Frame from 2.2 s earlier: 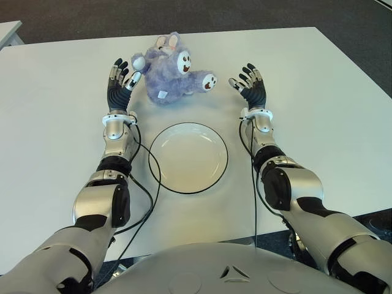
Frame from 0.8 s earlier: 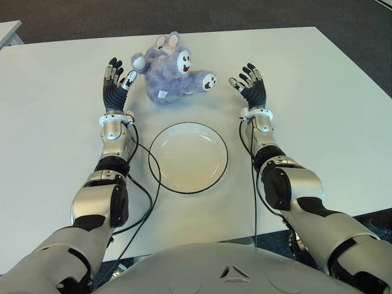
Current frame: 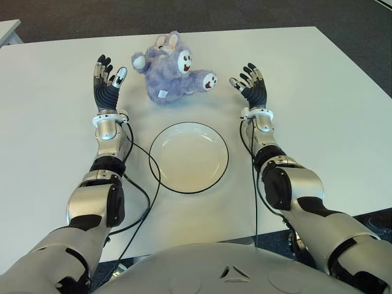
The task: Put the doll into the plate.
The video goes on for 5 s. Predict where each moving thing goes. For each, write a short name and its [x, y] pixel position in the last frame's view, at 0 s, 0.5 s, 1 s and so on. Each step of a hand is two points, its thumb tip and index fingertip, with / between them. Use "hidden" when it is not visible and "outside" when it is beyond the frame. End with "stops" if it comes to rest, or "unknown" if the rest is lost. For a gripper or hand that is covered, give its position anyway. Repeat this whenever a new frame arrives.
left robot hand: [124, 69]/[102, 56] [121, 67]/[99, 55] [118, 66]/[96, 53] [116, 63]/[93, 49] [114, 57]/[91, 41] [113, 49]/[89, 32] [112, 42]/[87, 23] [112, 38]/[85, 16] [114, 34]/[84, 7] [117, 32]/[85, 1] [121, 34]/[86, 0]

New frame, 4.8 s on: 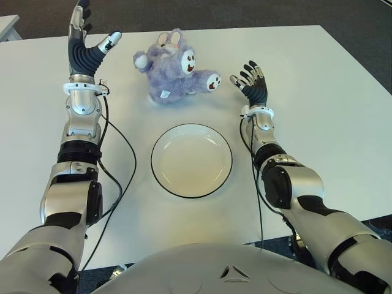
left robot hand: [119, 33]/[85, 0] [123, 36]/[88, 0] [129, 44]/[97, 3] [131, 46]/[103, 5] [131, 45]/[106, 6] [133, 44]/[109, 4] [136, 45]/[113, 3] [140, 47]/[119, 3] [144, 45]/[124, 1] [150, 44]/[132, 0] [157, 47]/[142, 3]

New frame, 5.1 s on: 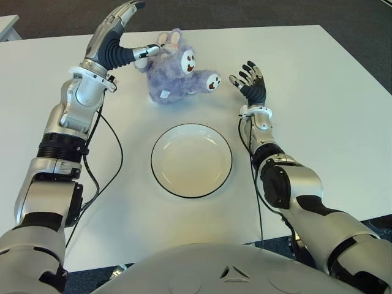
left robot hand: [159, 48]/[144, 4] [164, 53]/[151, 10] [169, 57]/[157, 15] [174, 61]/[163, 20] [177, 63]/[167, 23] [180, 65]/[170, 24] [183, 67]/[174, 26] [187, 69]/[179, 28] [190, 74]/[184, 33] [192, 78]/[187, 38] [194, 81]/[189, 42]

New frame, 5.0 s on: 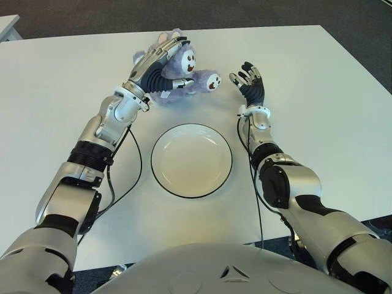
purple plush bunny doll: [171, 70] [173, 70] [173, 70] [173, 69] [173, 68] [174, 67] [174, 66] [174, 66] [169, 67] [165, 67] [163, 67]
left robot hand: [194, 81]/[189, 42] [194, 86]/[186, 45] [193, 81]/[185, 44] [192, 76]/[183, 43] [192, 71]/[182, 41] [192, 68]/[181, 40] [189, 66]/[179, 41] [187, 64]/[174, 45] [185, 61]/[171, 45] [183, 61]/[168, 44] [180, 59]/[166, 43]

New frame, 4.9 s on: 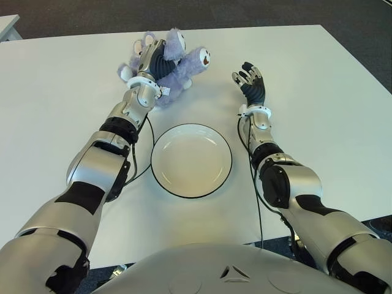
purple plush bunny doll: [163, 67] [163, 66] [163, 66] [162, 64] [159, 62] [158, 58] [159, 55] [158, 52] [159, 48] [161, 45] [165, 47]
left robot hand: [180, 59]/[166, 43] [180, 58]/[165, 41] [180, 57]/[165, 40] [180, 55]/[165, 37] [177, 52]/[163, 33] [177, 48]/[161, 27] [177, 46]/[163, 22] [178, 43]/[163, 18] [180, 38]/[166, 11] [183, 36]/[169, 6] [187, 38]/[172, 5]

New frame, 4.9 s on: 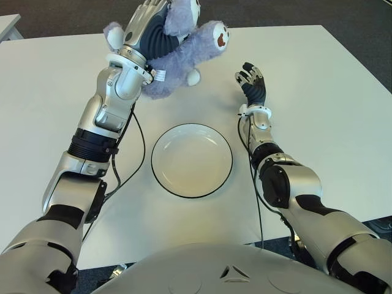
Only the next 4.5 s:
purple plush bunny doll: [164, 46] [168, 50] [173, 59] [176, 64] [181, 72] [183, 79] [185, 85] [186, 91] [188, 95] [190, 99]
left robot hand: [186, 37]/[171, 5] [189, 44]/[176, 7] [192, 54]/[181, 17] [195, 59]/[184, 22] [198, 68]/[188, 30] [199, 76]/[191, 39] [201, 82]/[193, 46] [202, 88]/[196, 54] [206, 92]/[198, 58] [209, 96]/[200, 63]

